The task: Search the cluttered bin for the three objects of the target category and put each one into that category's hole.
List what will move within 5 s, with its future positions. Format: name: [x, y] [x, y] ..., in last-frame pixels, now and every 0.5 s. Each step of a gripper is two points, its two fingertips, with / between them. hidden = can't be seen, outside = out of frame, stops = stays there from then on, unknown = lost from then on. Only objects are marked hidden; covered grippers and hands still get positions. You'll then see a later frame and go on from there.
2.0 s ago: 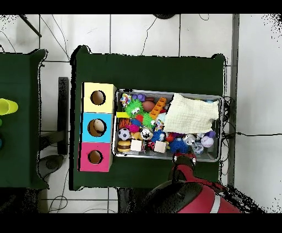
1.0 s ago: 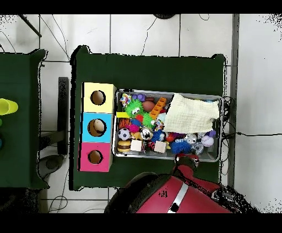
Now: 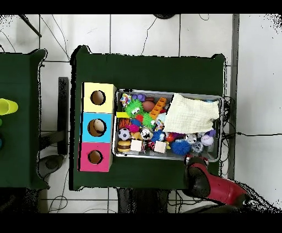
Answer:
gripper: [192, 152]/[200, 153] [190, 149]/[198, 151] [189, 149]/[197, 150] [186, 148]/[194, 149] [184, 145]/[192, 145] [192, 145]/[201, 146] [196, 146]/[205, 147] [192, 149]/[201, 149] [189, 150]/[197, 151] stops

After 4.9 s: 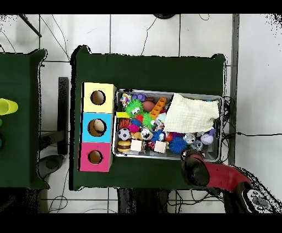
gripper: [189, 150]/[197, 150] [189, 149]/[197, 149] [191, 147]/[200, 148] [193, 146]/[201, 146] [192, 145]/[201, 146] [192, 145]/[201, 145] [192, 145]/[201, 145] [190, 147]/[198, 147] [186, 147]/[194, 147] [187, 148]/[195, 147] [191, 144]/[200, 144]

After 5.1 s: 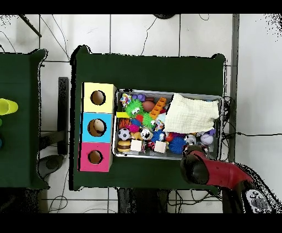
gripper: [192, 144]/[200, 144] [194, 142]/[203, 142] [195, 144]/[204, 144] [195, 146]/[203, 146] [195, 146]/[203, 146] [195, 145]/[203, 146] [196, 141]/[205, 141] [198, 139]/[206, 138] stops

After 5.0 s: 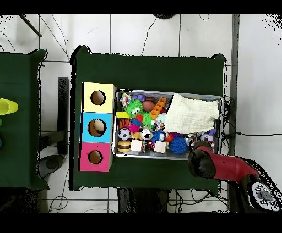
shiny silver ball: [191, 140] [192, 140] [191, 140] [191, 140] [190, 140] [190, 141] [188, 142] [188, 146] [188, 146] [189, 144] [189, 141]
gripper: [199, 139]/[207, 139] [200, 139]/[208, 139] [199, 138]/[208, 138] [198, 139]/[207, 139] [197, 139]/[205, 139] [197, 140]/[205, 140] [194, 144]/[202, 144] [193, 149]/[201, 149] [194, 150]/[202, 149] [195, 149]/[203, 149] [199, 156]/[208, 156]

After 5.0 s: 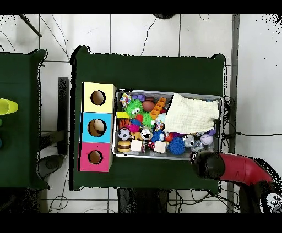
gripper: [199, 156]/[208, 156] [199, 158]/[208, 158] [191, 151]/[200, 150] [200, 141]/[209, 141] [204, 141]/[213, 141] [194, 143]/[203, 142] [187, 146]/[195, 145] [188, 151]/[196, 149] [191, 154]/[199, 152] [193, 152]/[201, 150] [195, 147]/[203, 146]

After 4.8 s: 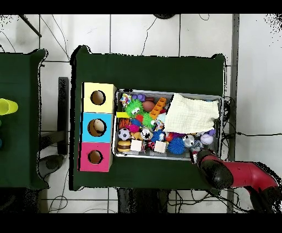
gripper: [194, 149]/[202, 148] [196, 147]/[204, 145] [193, 144]/[201, 143] [189, 143]/[197, 141] [193, 137]/[201, 135] [198, 135]/[206, 133] [199, 136]/[208, 134] [198, 138]/[206, 137] [199, 141]/[207, 139] stops

